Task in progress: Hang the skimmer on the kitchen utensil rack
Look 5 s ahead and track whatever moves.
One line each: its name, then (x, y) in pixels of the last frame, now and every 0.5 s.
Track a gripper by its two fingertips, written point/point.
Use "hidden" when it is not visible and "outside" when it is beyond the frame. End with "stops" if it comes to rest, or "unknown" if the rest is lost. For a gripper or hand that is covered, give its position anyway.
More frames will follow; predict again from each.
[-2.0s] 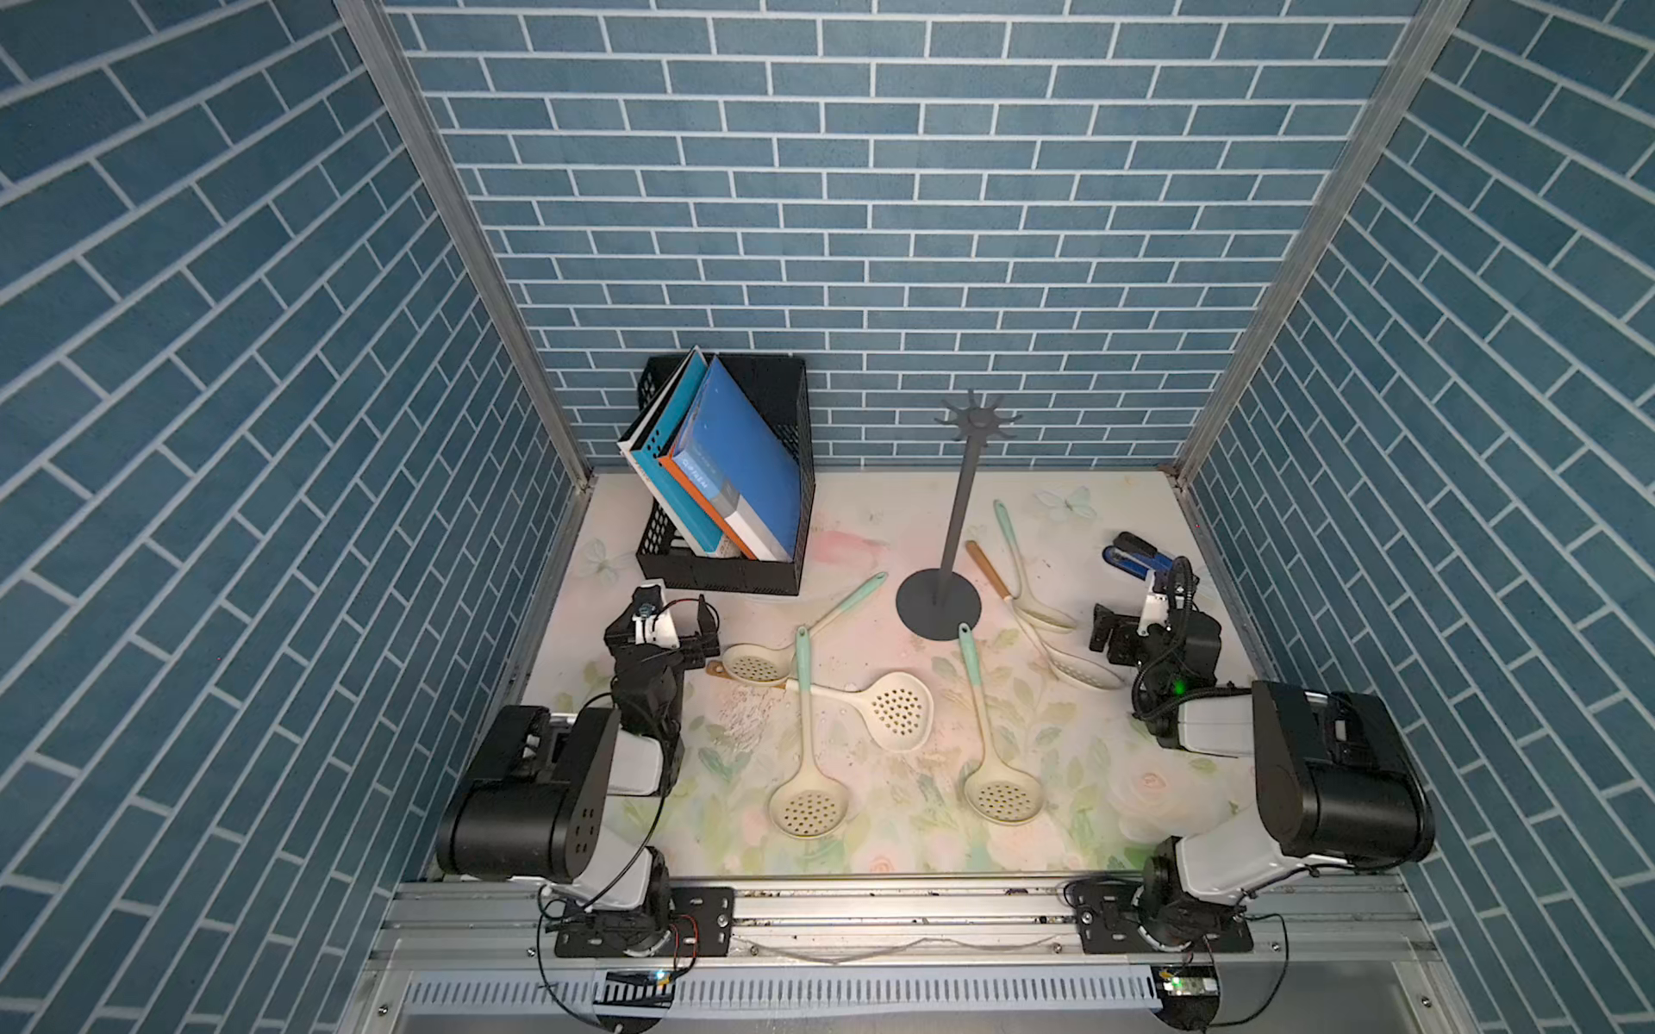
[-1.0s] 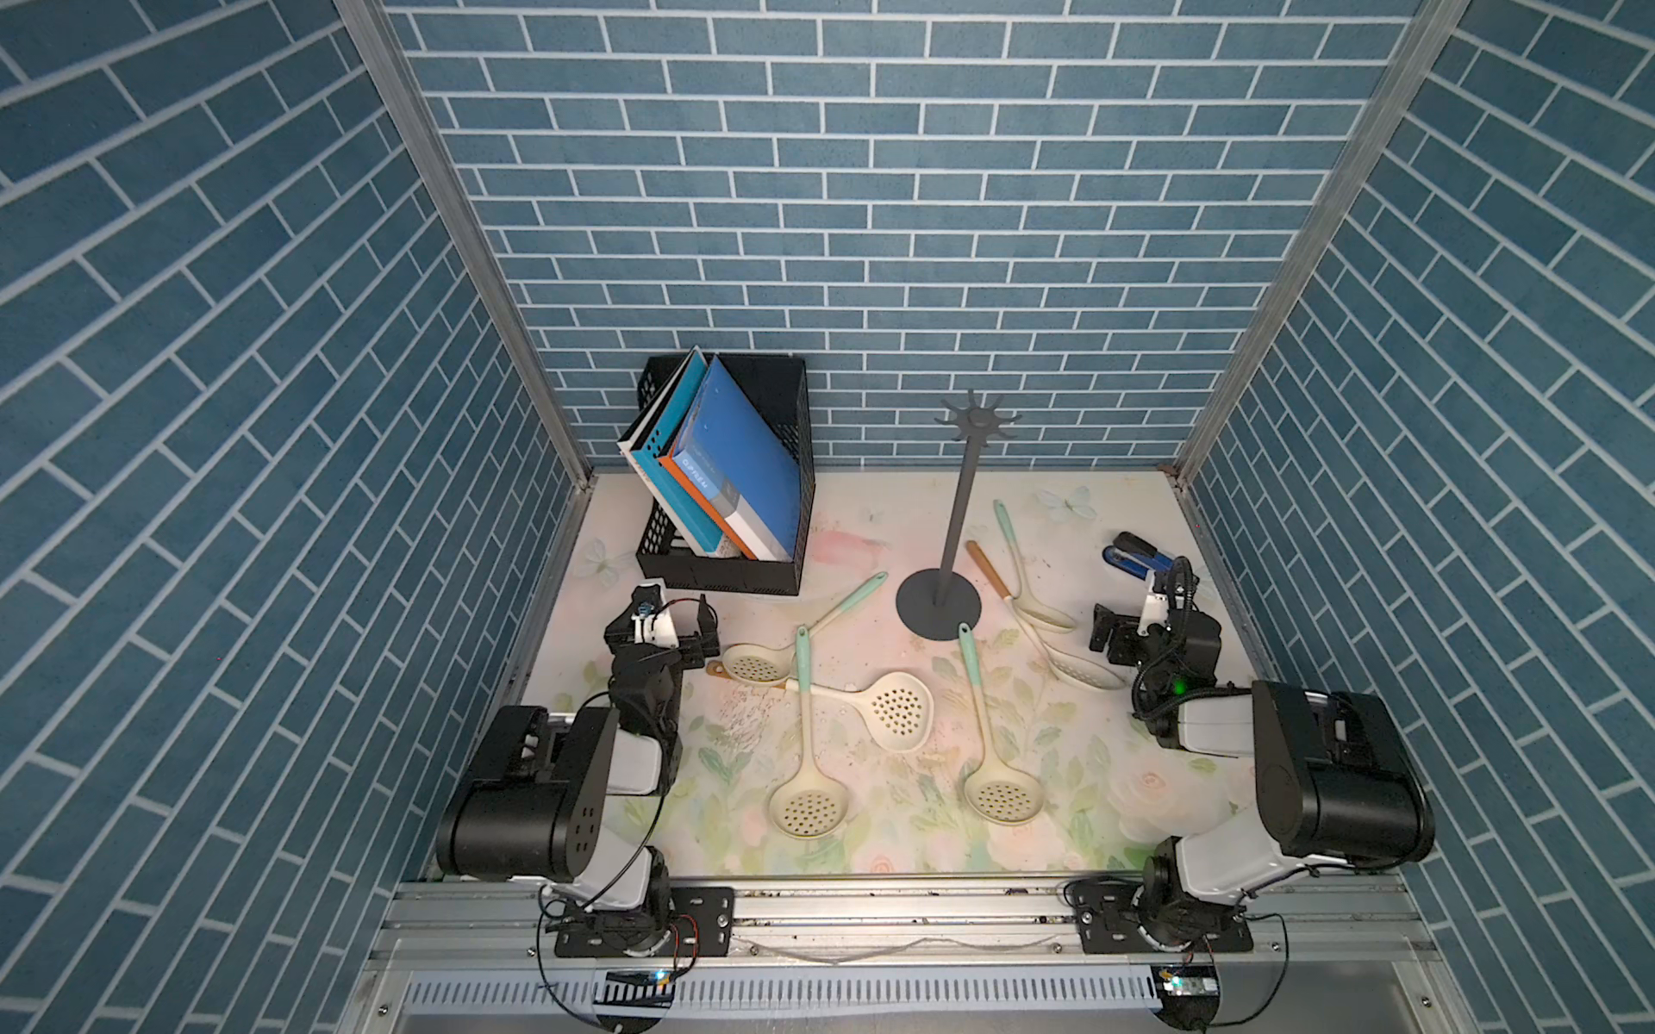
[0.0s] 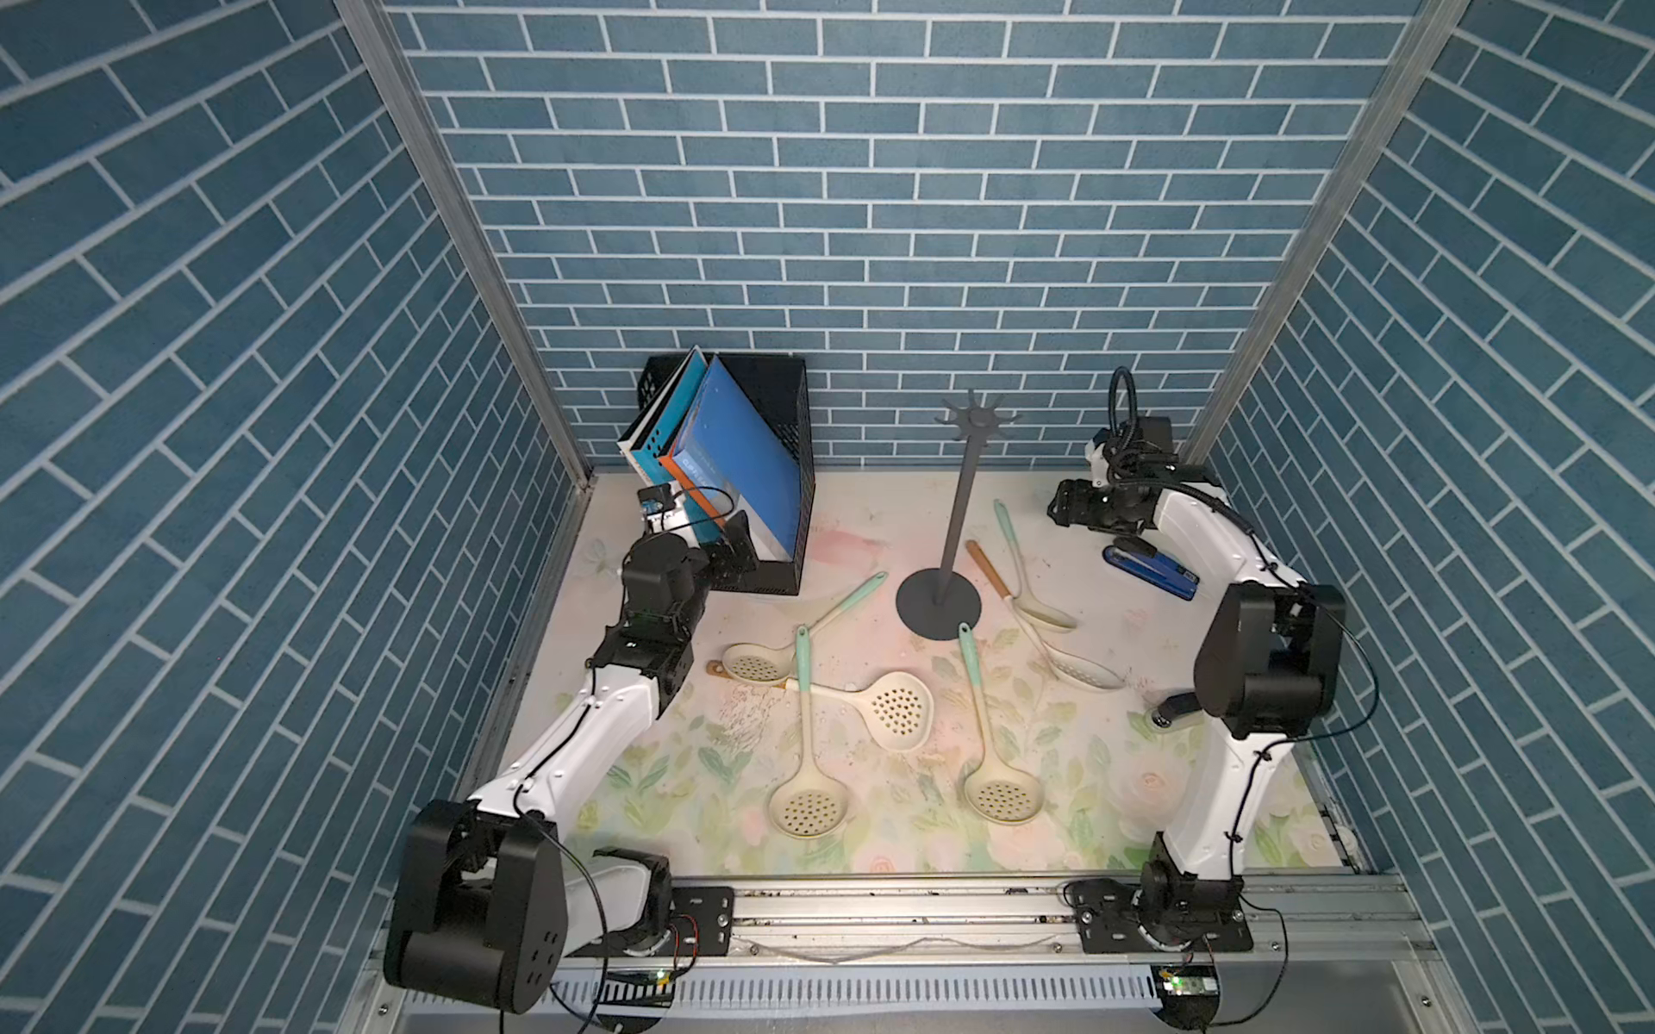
cream skimmer with mint handle: (1027, 582) (1027, 582) (1027, 582) (1027, 582) (1029, 580) (1050, 560) (1064, 556) (1074, 556) (1072, 557) (1055, 572) (1054, 575)
left gripper: (693, 509)/(745, 512) (727, 524)/(771, 536) (741, 529)/(782, 544) (744, 530)/(786, 548) (747, 532)/(788, 550) (749, 535)/(791, 553) (755, 537)/(794, 556) (762, 539)/(797, 559) stops
right gripper: (1047, 512)/(1065, 486) (1017, 548)/(1031, 523) (1013, 566)/(1028, 542) (1014, 567)/(1027, 552) (1016, 566)/(1027, 557) (1037, 550)/(1047, 542) (1051, 545)/(1062, 538) (1062, 545)/(1074, 538) (1058, 547)/(1072, 539) (1040, 564)/(1055, 556) (1039, 565)/(1054, 557)

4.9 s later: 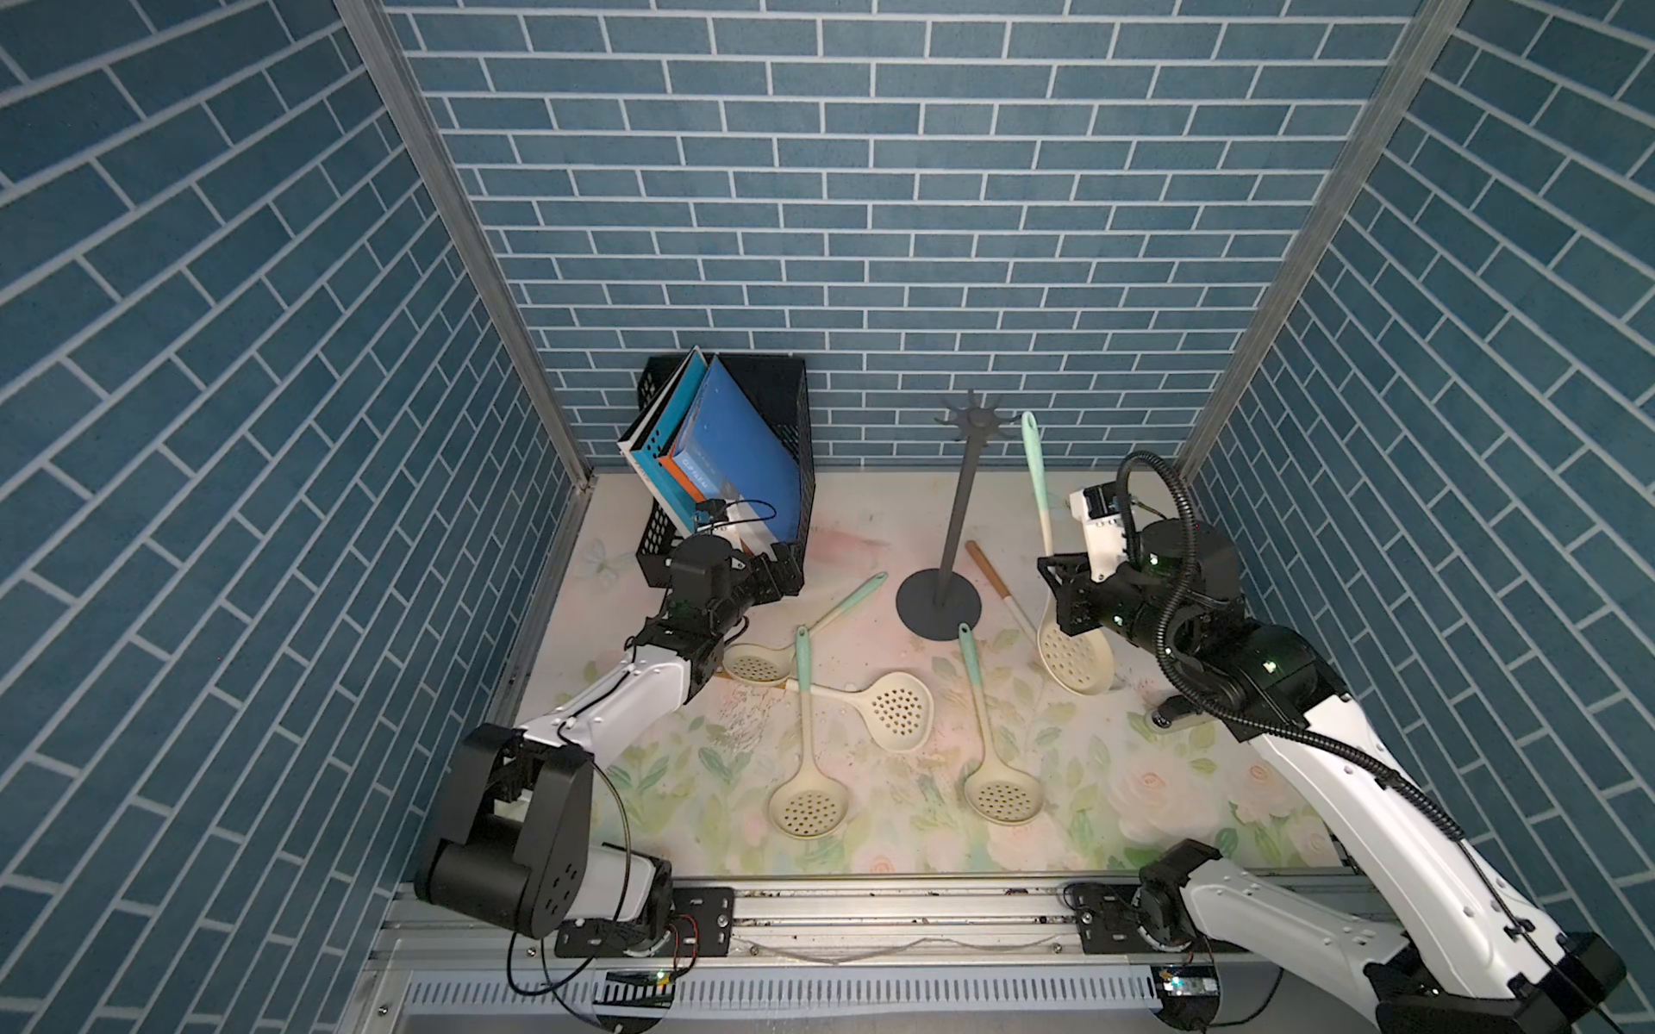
cream skimmer with mint handle: (1055, 574) (1051, 581) (1044, 584) (1028, 574) (1007, 563) (990, 549) (986, 541) (982, 533) stops
left gripper: (771, 538)/(802, 556) (772, 538)/(802, 556) (773, 538)/(802, 556) (774, 538)/(802, 556) (777, 541)/(805, 559) (787, 542)/(816, 559) (816, 537)/(846, 549) (844, 532)/(877, 539) (866, 528)/(900, 532) (883, 524)/(918, 527) (900, 520)/(936, 522)
right gripper: (1040, 564)/(1055, 556) (1036, 571)/(1051, 563) (1028, 574)/(1044, 566) (1013, 567)/(1028, 559) (994, 560)/(1008, 552) (981, 557)/(1003, 547) (1001, 563)/(1024, 554) (1021, 569)/(1046, 561) (1027, 582)/(1052, 569) (1024, 600)/(1047, 578) (1021, 618)/(1042, 587)

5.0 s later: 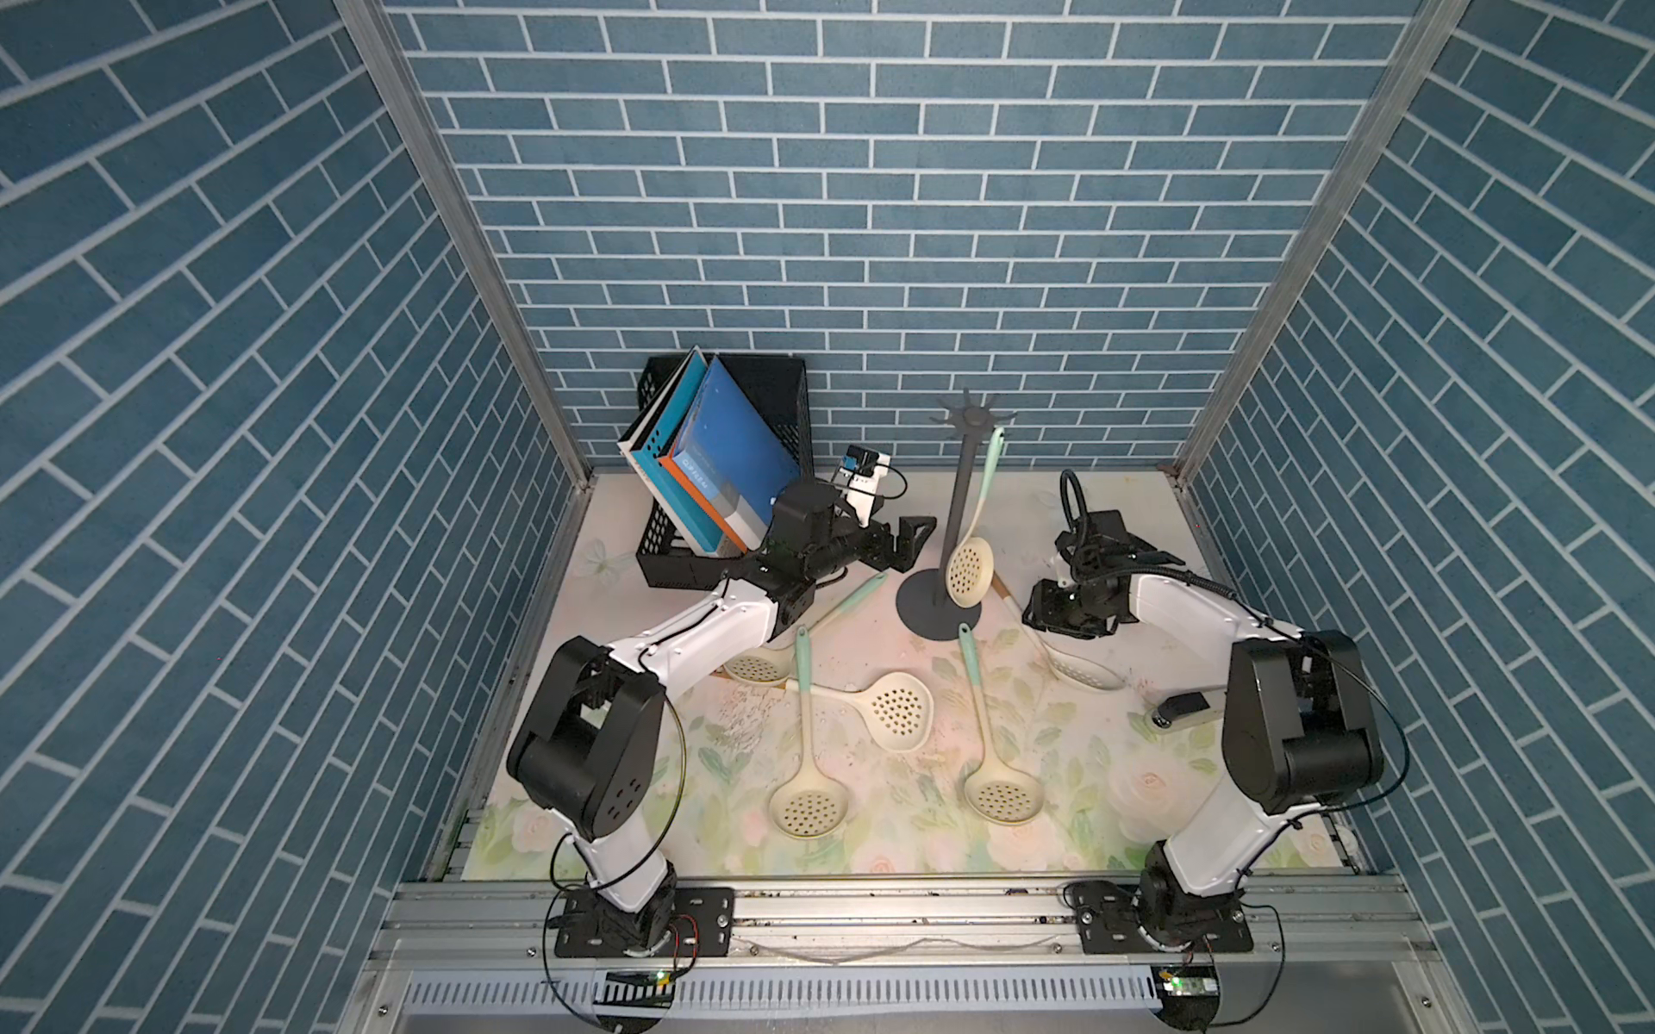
cream skimmer with mint handle: (990, 750) (990, 750) (990, 750) (990, 750) (988, 750) (982, 752) (978, 747) (970, 670) (962, 615) (957, 602) (957, 602)
left gripper: (900, 520)/(936, 522) (890, 525)/(923, 527) (874, 530)/(908, 533) (869, 535)/(902, 538) stops
right gripper: (1021, 618)/(1042, 587) (983, 657)/(1001, 623) (954, 680)/(975, 651) (967, 690)/(985, 670) (967, 693)/(980, 682) (969, 694)/(981, 684) (977, 680)/(987, 672) (976, 604)/(984, 595) (972, 549)/(980, 540) (965, 535)/(972, 527) (962, 535)/(970, 527)

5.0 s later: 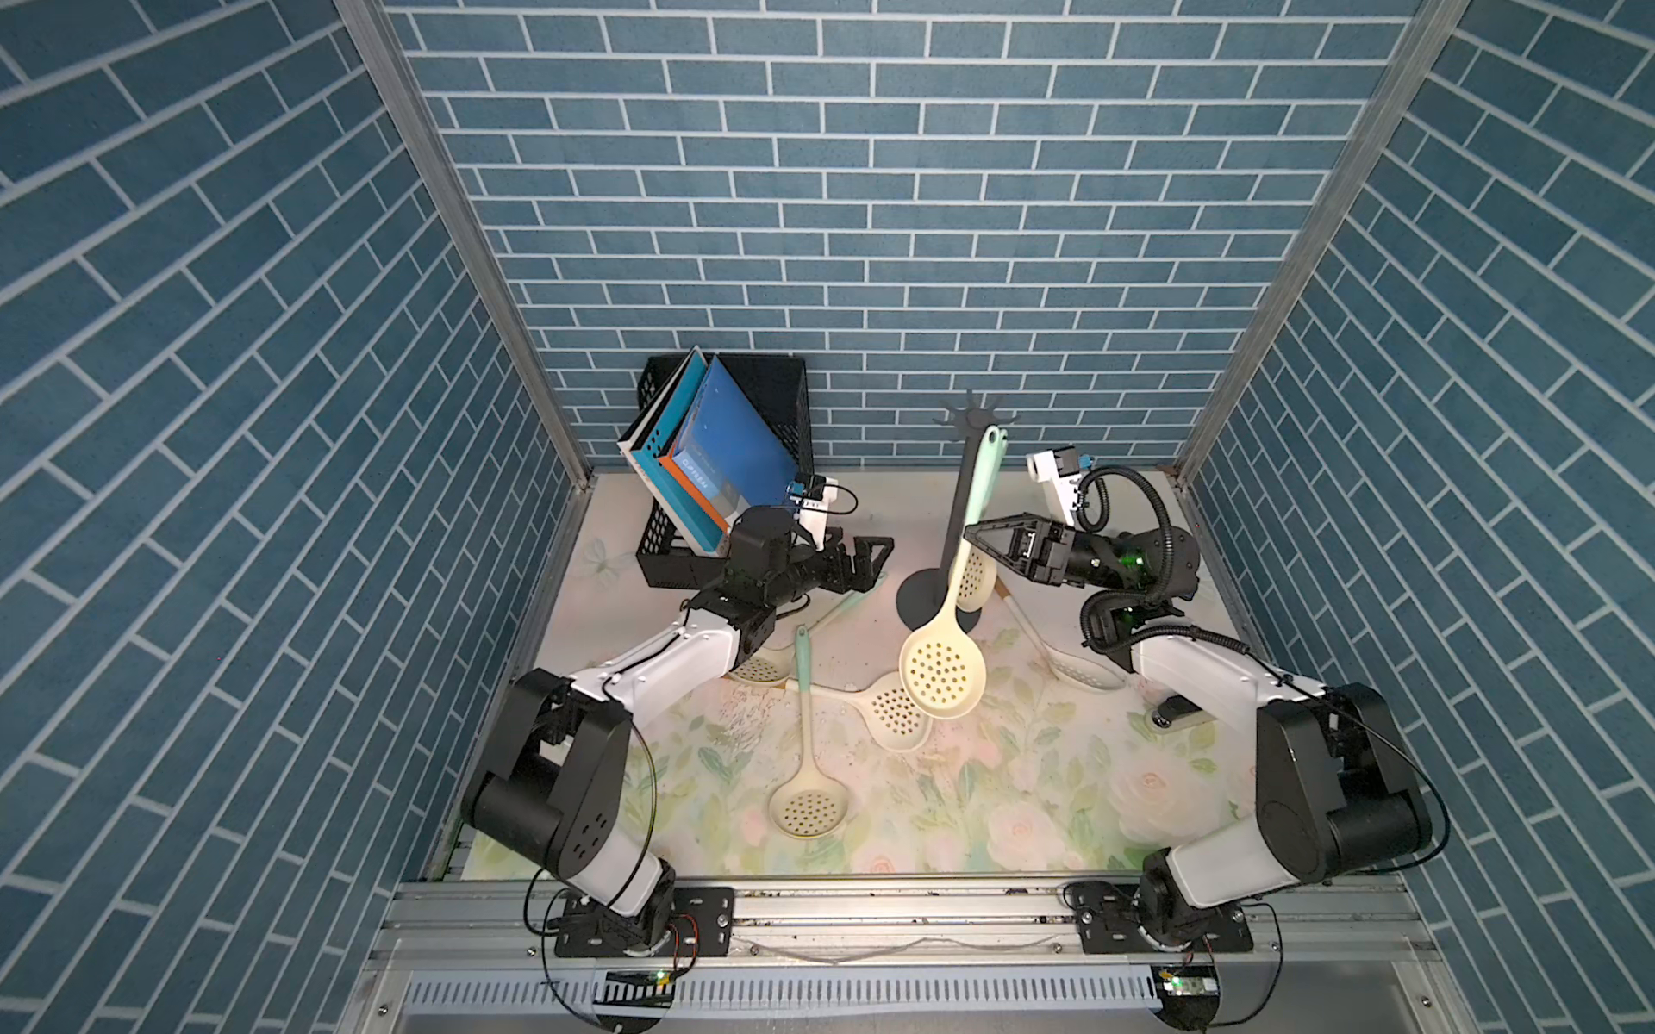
cream skimmer with mint handle: (957, 602) (957, 605) (954, 607) (949, 595) (941, 582) (949, 573) (957, 564) stops
left gripper: (856, 538)/(895, 540) (856, 538)/(895, 540) (856, 538)/(895, 540) (856, 538)/(895, 540) (853, 543)/(892, 548) (854, 541)/(893, 544) (855, 539)/(894, 540) (869, 522)/(906, 528) (900, 481)/(935, 506) (925, 461)/(954, 495) (945, 464)/(963, 498)
right gripper: (962, 535)/(970, 527) (962, 540)/(970, 533) (957, 540)/(965, 533) (952, 535)/(959, 527) (946, 527)/(957, 520) (968, 564)/(977, 550) (990, 601)/(997, 581) (1011, 624)/(1014, 602) (1031, 627)/(1029, 608) stops

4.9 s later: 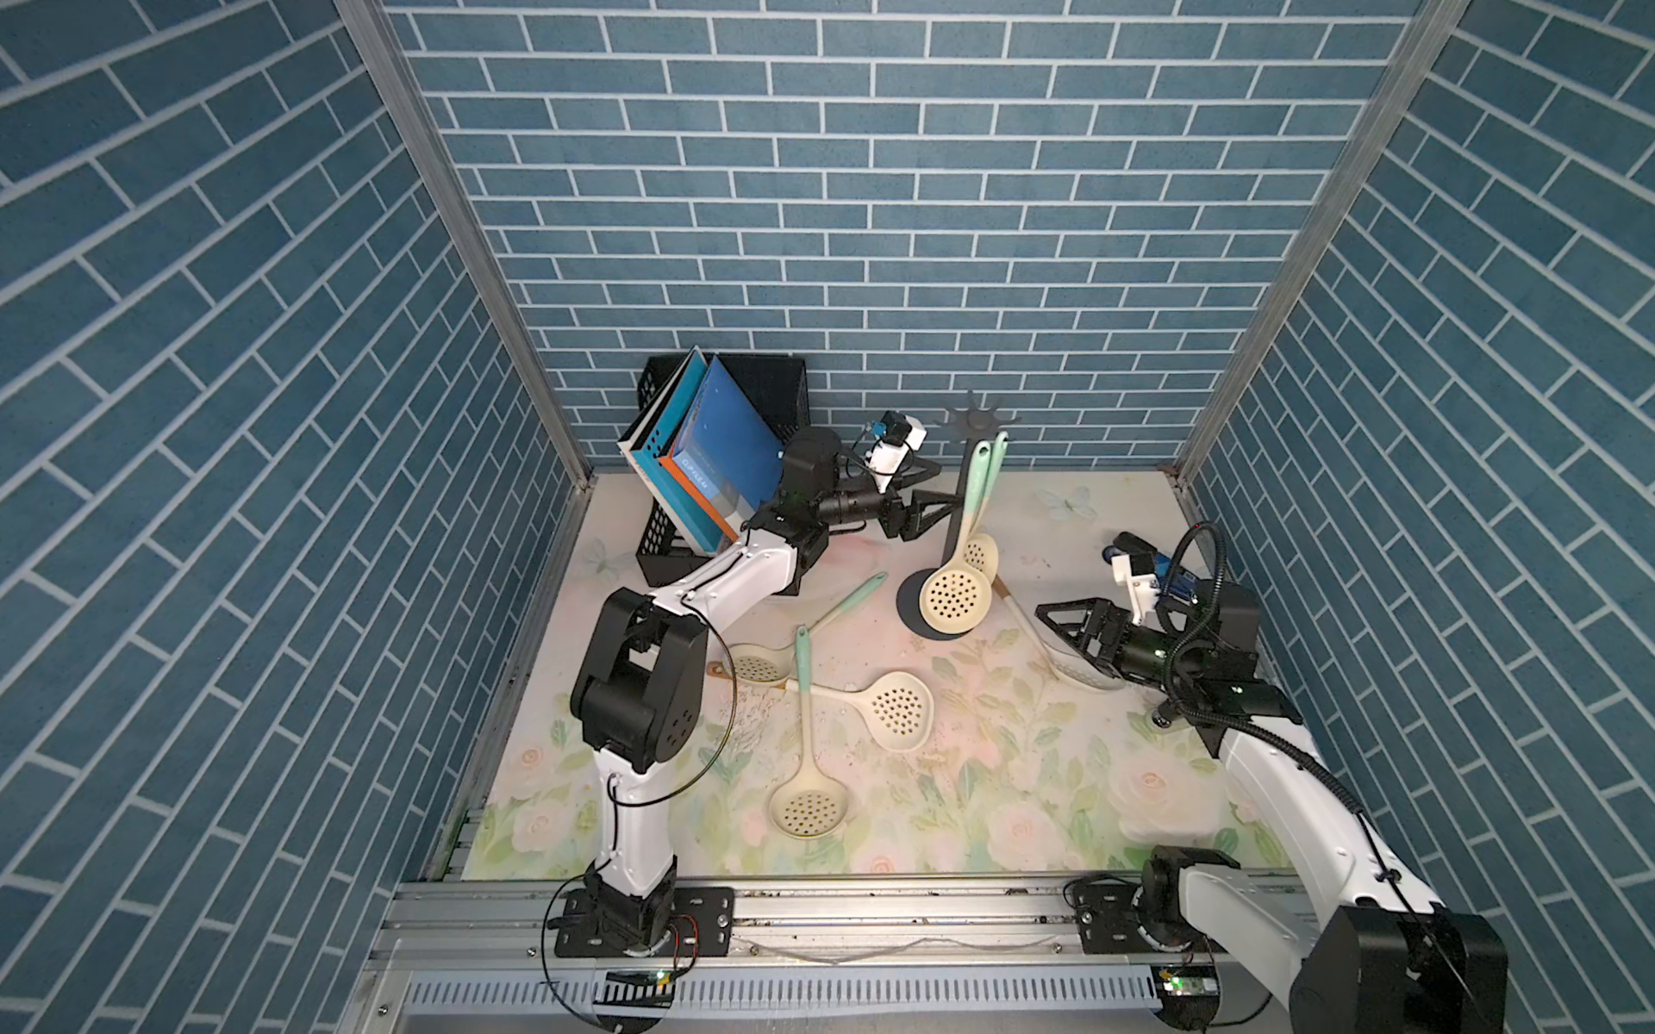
cream skimmer with mint handle: (965, 553) (965, 553) (965, 553) (963, 553) (962, 545) (962, 534) (983, 526) (998, 525) stops
left gripper: (941, 463)/(962, 499) (959, 467)/(968, 495) (964, 470)/(970, 492) (960, 477)/(966, 491) (954, 476)/(961, 487) (946, 470)/(954, 481) (958, 466)/(966, 474) (972, 467)/(982, 475) (975, 468)/(994, 478) (945, 509)/(960, 529) (907, 561)/(915, 593)
right gripper: (1042, 623)/(1037, 605) (1042, 623)/(1039, 605) (1042, 623)/(1040, 605) (1044, 623)/(1042, 605) (1045, 624)/(1042, 606) (1045, 626)/(1042, 607) (1045, 630)/(1042, 612) (1053, 633)/(1046, 611) (1055, 633)/(1047, 610) (1030, 645)/(1017, 618) (998, 660)/(979, 627)

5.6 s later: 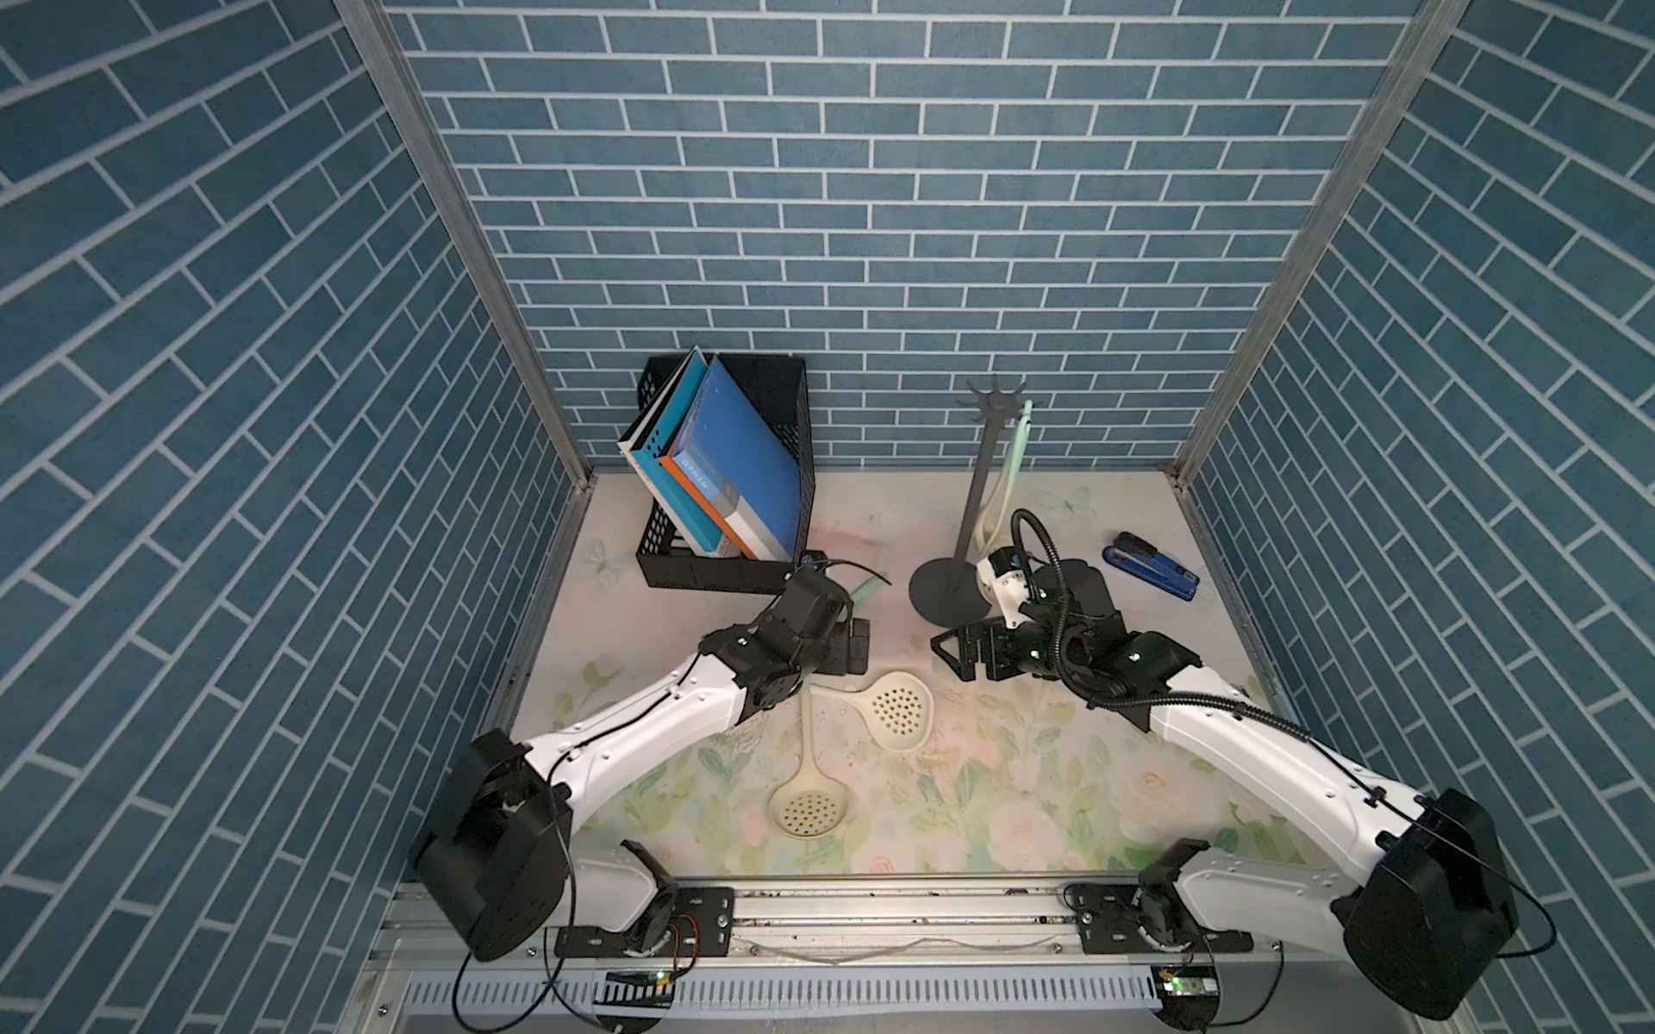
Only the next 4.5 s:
cream skimmer with mint handle: (807, 760) (807, 760) (807, 760) (813, 757) (827, 723) (852, 658) (871, 630) (890, 602) (931, 610) (971, 617)
left gripper: (861, 623)/(861, 670) (817, 703)/(822, 750) (799, 750)/(807, 786) (791, 777)/(797, 799) (800, 765)/(805, 777) (832, 707)/(837, 715) (853, 681)/(857, 690) (874, 654)/(877, 664) (857, 609)/(868, 619) (840, 564)/(859, 574)
right gripper: (959, 677)/(934, 638) (952, 670)/(923, 631) (949, 667)/(921, 631) (947, 665)/(919, 629) (935, 661)/(906, 627) (911, 648)/(884, 622) (898, 630)/(881, 612) (884, 613)/(879, 602) (923, 618)/(920, 608) (962, 623)/(961, 613)

